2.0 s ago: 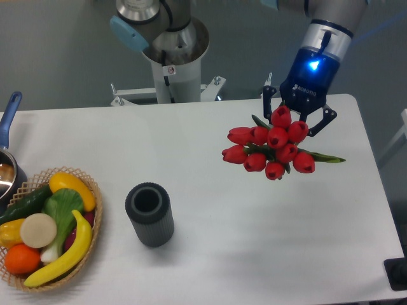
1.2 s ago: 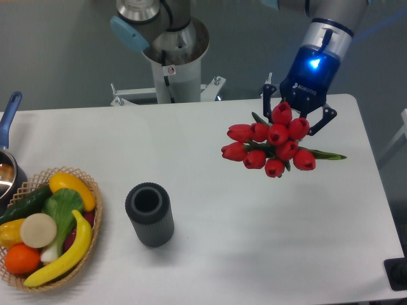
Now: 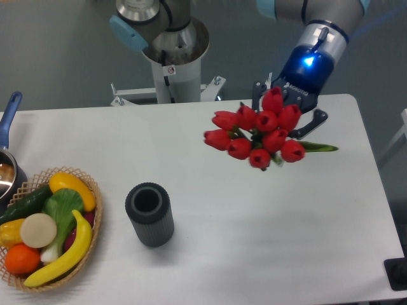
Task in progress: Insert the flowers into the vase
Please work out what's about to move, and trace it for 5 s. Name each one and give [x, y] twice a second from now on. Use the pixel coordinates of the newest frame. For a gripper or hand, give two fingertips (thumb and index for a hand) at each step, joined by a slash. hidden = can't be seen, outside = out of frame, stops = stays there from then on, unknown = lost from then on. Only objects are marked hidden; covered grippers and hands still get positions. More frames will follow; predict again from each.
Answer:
red tulip bouquet: [261, 132] [212, 135] [173, 133] [144, 133] [126, 135] [114, 139] [118, 152] [125, 166] [129, 174] [133, 181] [137, 188]
gripper: [275, 150]/[255, 140] [222, 164]/[205, 150] [180, 162]/[165, 146] [154, 159]/[141, 142] [140, 161]/[127, 144] [122, 164]/[110, 146] [127, 177]/[116, 159] [133, 187]/[122, 169] [135, 192]/[124, 175] [140, 197]/[129, 180] [142, 202]/[132, 185]

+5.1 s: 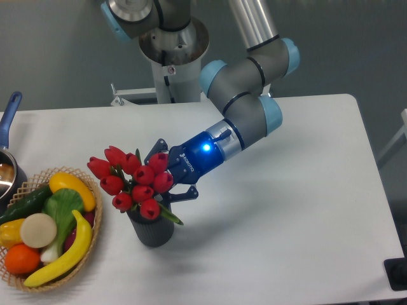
red tulip bouquet: [137, 189] [139, 192] [141, 191] [142, 191] [138, 195] [134, 198] [128, 195] [134, 225] stops
dark gray ribbed vase: [150, 215] [150, 215] [150, 215] [150, 215] [150, 215] [150, 215] [148, 213] [153, 238] stops
human hand: outside outside outside outside outside [144, 265]/[182, 233] [136, 238]/[172, 213] [142, 266]/[178, 238] [183, 286]/[190, 283] outside outside
gripper: [144, 203]/[133, 187] [144, 203]/[134, 186] [148, 205]/[134, 184] [150, 207]/[134, 181] [156, 209]/[136, 180] [163, 208]/[138, 174] [195, 195]/[167, 167] [246, 162]/[211, 142] [315, 110]/[276, 103] [323, 69]/[288, 58] [319, 61]/[287, 45]

